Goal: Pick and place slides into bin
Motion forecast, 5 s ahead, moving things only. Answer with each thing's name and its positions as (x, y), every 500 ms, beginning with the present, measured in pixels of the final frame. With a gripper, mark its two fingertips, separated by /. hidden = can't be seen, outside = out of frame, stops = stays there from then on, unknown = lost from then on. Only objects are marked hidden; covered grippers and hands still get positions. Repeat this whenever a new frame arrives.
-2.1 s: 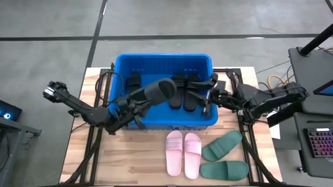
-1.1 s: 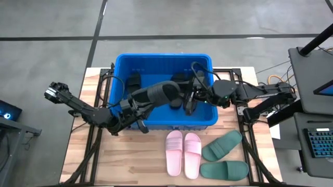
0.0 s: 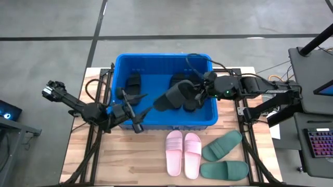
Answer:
black slide sandal: (175, 96) (174, 103) (176, 103) (177, 103) (177, 104) (179, 101) (180, 104) (178, 104) (176, 101) (173, 96) (168, 92)
robot's left gripper: (143, 90)/(148, 101) (158, 98)/(162, 109) (171, 101)/(172, 107) (173, 99)/(174, 105) (179, 102)/(179, 108) (178, 103)/(178, 109) (179, 101)/(178, 106) (181, 98)/(180, 102) (181, 98)/(181, 98) (172, 88)/(172, 88) (166, 74)/(166, 74)
robot's right gripper: (189, 88)/(190, 88) (188, 89)/(189, 89) (186, 88)/(187, 88) (188, 90)/(188, 90) (188, 92)/(188, 91) (190, 88)/(190, 88) (189, 92)/(189, 92) (187, 93)/(187, 93) (185, 91)/(185, 91) (185, 81)/(187, 76) (195, 69)/(198, 64)

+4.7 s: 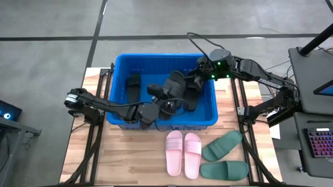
black slide sandal: (171, 95) (165, 90) (156, 84) (150, 87) (148, 88) stops
robot's left gripper: (170, 82)/(170, 82) (165, 74)/(165, 74) (157, 70)/(157, 70) (153, 73)/(153, 73) (150, 74)/(150, 74) (152, 76)/(152, 76) (152, 76)/(153, 78) (152, 75)/(153, 82) (149, 74)/(150, 82) (141, 64)/(147, 73) (140, 71)/(138, 80)
robot's right gripper: (186, 79)/(188, 74) (200, 68)/(203, 63) (200, 75)/(203, 70) (194, 76)/(197, 71) (193, 73)/(197, 70) (193, 72)/(197, 69) (193, 72)/(197, 69) (193, 72)/(197, 69) (193, 72)/(197, 69) (192, 69)/(195, 66) (190, 70)/(194, 66)

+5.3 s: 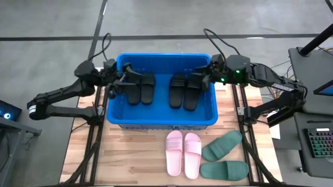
robot's left gripper: (137, 75)/(131, 84) (140, 76)/(132, 85) (148, 90)/(138, 97) (159, 109)/(147, 117) (164, 128)/(157, 135) (166, 138)/(164, 148) (166, 146)/(166, 155) (176, 147)/(175, 156) (177, 149)/(176, 157) (178, 148)/(176, 155) (179, 142)/(178, 149)
robot's right gripper: (191, 74)/(194, 70) (197, 113)/(194, 105) (207, 126)/(202, 118) (216, 130)/(211, 122) (217, 132)/(213, 124) (215, 131)/(211, 122) (213, 131)/(210, 122) (213, 131)/(210, 122) (212, 131)/(209, 123) stops

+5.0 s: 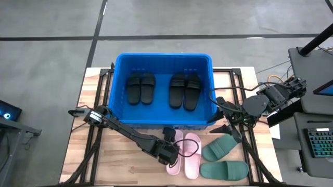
pink slide sandal: (174, 152) (170, 148) (165, 145) (161, 122) (159, 86) (161, 87) (162, 87) stops
robot's left gripper: (179, 142)/(178, 149) (175, 152)/(175, 152) (169, 145)/(169, 145) (154, 93)/(154, 93) (158, 74)/(158, 74) (164, 76)/(164, 76) (168, 78)/(168, 78) (168, 79)/(168, 79) (168, 80)/(169, 82) (166, 78)/(166, 85) (162, 73)/(164, 82)
robot's right gripper: (210, 131)/(208, 123) (210, 131)/(208, 123) (212, 130)/(209, 122) (209, 123)/(207, 115) (209, 100)/(211, 92) (211, 95)/(214, 88) (211, 94)/(214, 87) (211, 93)/(214, 86) (211, 93)/(214, 86) (211, 93)/(214, 86) (215, 83)/(219, 77)

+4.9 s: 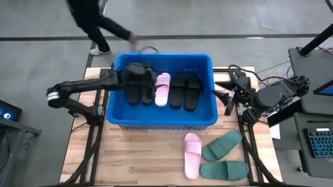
pink slide sandal: (193, 155) (193, 155) (193, 155) (193, 155) (193, 155) (193, 155) (193, 155) (191, 152) (188, 153) (178, 160) (185, 146)
robot's left gripper: (163, 71)/(165, 81) (158, 84)/(154, 93) (176, 121)/(171, 130) (188, 131)/(188, 143) (194, 145)/(193, 157) (196, 148)/(195, 159) (196, 143)/(194, 153) (196, 139)/(196, 147) (196, 144)/(196, 145) (186, 151)/(186, 151) (189, 135)/(189, 135)
robot's right gripper: (212, 89)/(215, 83) (220, 77)/(224, 70) (220, 83)/(223, 75) (219, 86)/(222, 79) stops

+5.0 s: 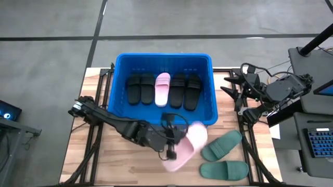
pink slide sandal: (185, 146) (181, 108) (171, 84) (164, 82) stops
robot's left gripper: (189, 135)/(189, 135) (181, 95)/(181, 95) (170, 69)/(170, 69) (163, 66)/(163, 66) (162, 70)/(162, 70) (164, 72)/(164, 72) (163, 72)/(165, 75) (160, 68)/(164, 76) (159, 69)/(161, 77) (152, 73)/(150, 80) (155, 79)/(153, 86)
robot's right gripper: (221, 87)/(224, 79) (222, 86)/(225, 79) (224, 84)/(227, 77) (226, 78)/(230, 72) (229, 73)/(234, 67) (229, 71)/(235, 66) (229, 71)/(235, 66) (229, 71)/(235, 66) (225, 80)/(228, 74) (227, 111)/(229, 107) (236, 129)/(240, 126)

